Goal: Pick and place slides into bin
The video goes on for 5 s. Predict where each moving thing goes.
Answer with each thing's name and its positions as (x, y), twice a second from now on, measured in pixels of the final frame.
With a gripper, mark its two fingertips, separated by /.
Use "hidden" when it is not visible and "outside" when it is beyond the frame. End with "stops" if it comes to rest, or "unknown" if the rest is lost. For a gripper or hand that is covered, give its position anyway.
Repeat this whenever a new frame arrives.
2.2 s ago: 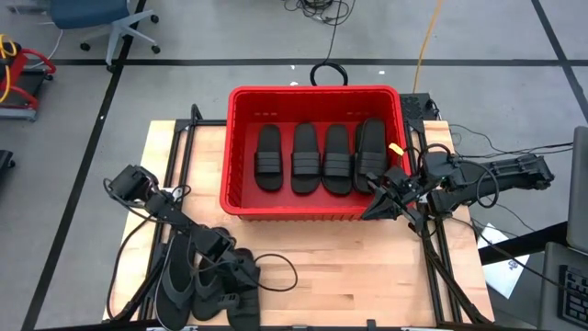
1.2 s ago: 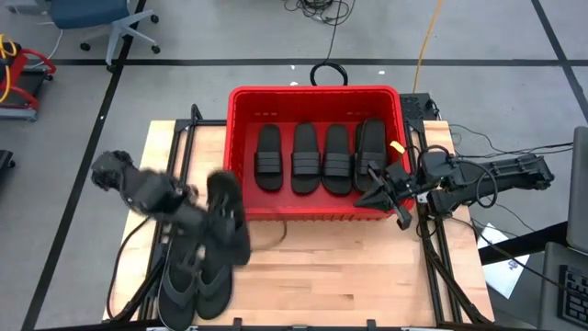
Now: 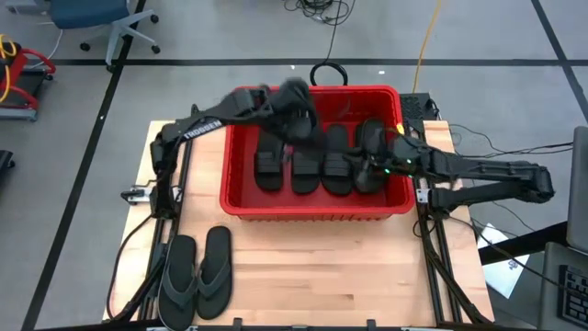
black slide sandal: (305, 119) (309, 107) (313, 95) (321, 91) (327, 93) (324, 99) (312, 112) (307, 120) (310, 122) (313, 125) (309, 127)
robot's left gripper: (302, 139)/(302, 139) (305, 118)/(305, 118) (310, 107)/(310, 107) (328, 107)/(328, 107) (332, 115)/(332, 115) (333, 122)/(333, 122) (309, 127)/(309, 127) (311, 131)/(311, 131) (319, 133)/(319, 133) (317, 136)/(317, 136) (318, 142)/(318, 142)
robot's right gripper: (341, 155)/(343, 152) (338, 123)/(343, 119) (338, 119)/(341, 113) (339, 118)/(341, 112) (347, 105)/(351, 99) (348, 103)/(353, 97) (346, 120)/(351, 113) (340, 119)/(345, 110) (332, 127)/(337, 114) (330, 128)/(334, 116) (327, 125)/(328, 114)

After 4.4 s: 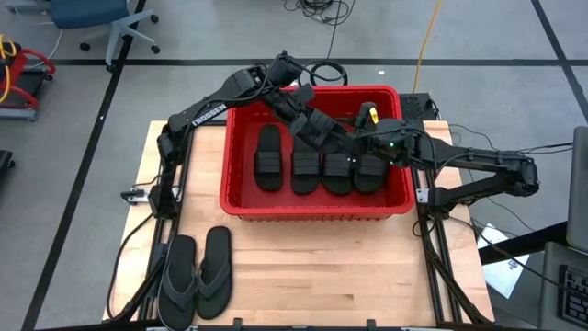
black slide sandal: (313, 124) (310, 127) (305, 128) (309, 126) (319, 125) (330, 130) (336, 147) (338, 156) stops
robot's left gripper: (319, 136)/(319, 136) (318, 142)/(318, 142) (315, 144)/(315, 144) (314, 136)/(314, 138) (305, 117)/(304, 123) (280, 73)/(282, 87) (274, 78)/(276, 92) (272, 81)/(273, 96) (271, 82)/(272, 97) (269, 86)/(270, 101) (269, 89)/(270, 104)
robot's right gripper: (331, 128)/(335, 116) (329, 126)/(331, 116) (319, 124)/(319, 117) (324, 120)/(324, 120) (341, 120)/(341, 120) (352, 126)/(352, 126) (352, 143)/(352, 143) (356, 155)/(357, 155) (352, 161)/(352, 161) (354, 162)/(354, 162) (347, 173)/(348, 172)

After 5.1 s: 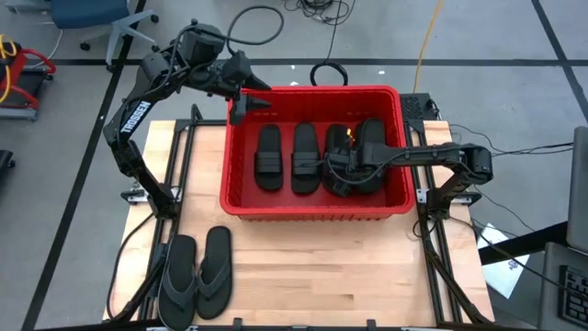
robot's right gripper: (346, 175)/(347, 173) (337, 182)/(341, 177) (334, 180)/(338, 173) (333, 178)/(334, 172) (340, 152)/(341, 147) (335, 156)/(336, 151) (335, 154)/(335, 149) (334, 162)/(333, 156) (331, 166)/(331, 160) (331, 174)/(331, 169) (334, 167)/(334, 167)

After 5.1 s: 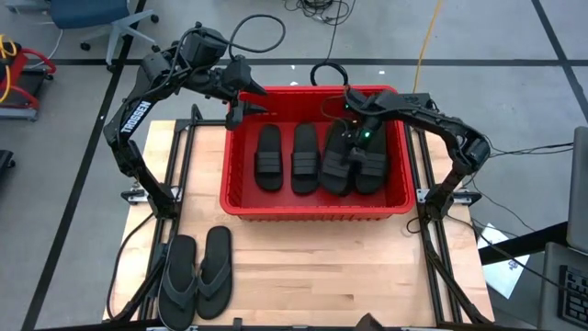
robot's left gripper: (265, 94)/(265, 110) (267, 92)/(267, 107) (267, 92)/(267, 107) (266, 92)/(267, 107) (267, 92)/(267, 107) (267, 92)/(267, 107) (268, 91)/(268, 107) (278, 94)/(278, 95) (277, 107)/(277, 107) (232, 137)/(232, 137) (228, 186)/(228, 186)
robot's right gripper: (338, 163)/(338, 163) (348, 160)/(348, 160) (346, 165)/(346, 164) (349, 161)/(348, 157) (345, 154)/(344, 144) (345, 154)/(343, 143) (333, 113)/(335, 103) (323, 118)/(323, 118) (342, 142)/(342, 142) (361, 162)/(361, 162) (366, 182)/(366, 182)

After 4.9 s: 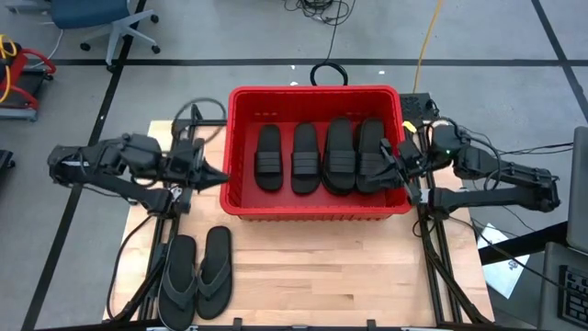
black flip-flop with grey strap: (214, 273) (214, 273) (214, 273) (214, 273) (214, 273) (214, 273) (214, 273) (216, 274) (223, 276) (251, 286) (266, 245)
black flip-flop with grey strap: (177, 282) (177, 282) (177, 282) (177, 282) (177, 282) (177, 282) (177, 282) (177, 282) (179, 282) (186, 280) (189, 279)
robot's left gripper: (231, 177)/(231, 177) (210, 226)/(210, 226) (210, 249)/(210, 249) (220, 279)/(220, 280) (218, 268)/(225, 277) (213, 269)/(224, 281) (221, 268)/(231, 279) (223, 273)/(229, 279) (228, 283)/(228, 284) (238, 316)/(238, 316) (264, 244)/(264, 244)
robot's right gripper: (367, 180)/(367, 180) (358, 192)/(358, 192) (353, 197)/(353, 197) (366, 205)/(366, 205) (376, 212)/(376, 212) (377, 216)/(377, 216) (377, 215)/(377, 215) (377, 215)/(377, 215) (377, 216)/(377, 216) (379, 215)/(379, 215) (383, 214)/(383, 214)

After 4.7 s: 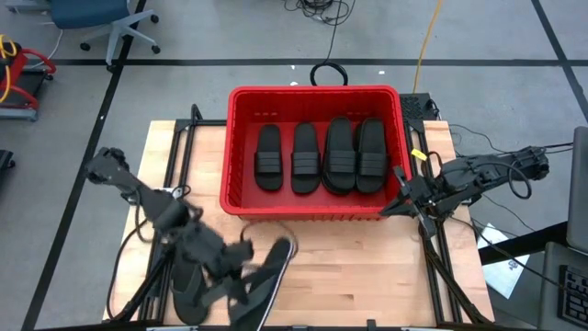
black flip-flop with grey strap: (262, 291) (268, 214) (275, 138) (289, 145) (303, 152) (307, 151) stops
robot's left gripper: (247, 304)/(247, 304) (273, 196)/(273, 196) (280, 142)/(280, 142) (297, 149)/(297, 149) (307, 152)/(307, 152) (316, 148)/(316, 148) (318, 154)/(318, 154) (318, 152)/(319, 154) (315, 150)/(319, 156) (312, 150)/(317, 155) (309, 150)/(314, 155)
robot's right gripper: (381, 215)/(381, 215) (383, 214)/(383, 214) (377, 187)/(377, 187) (382, 167)/(382, 167) (390, 164)/(390, 164) stops

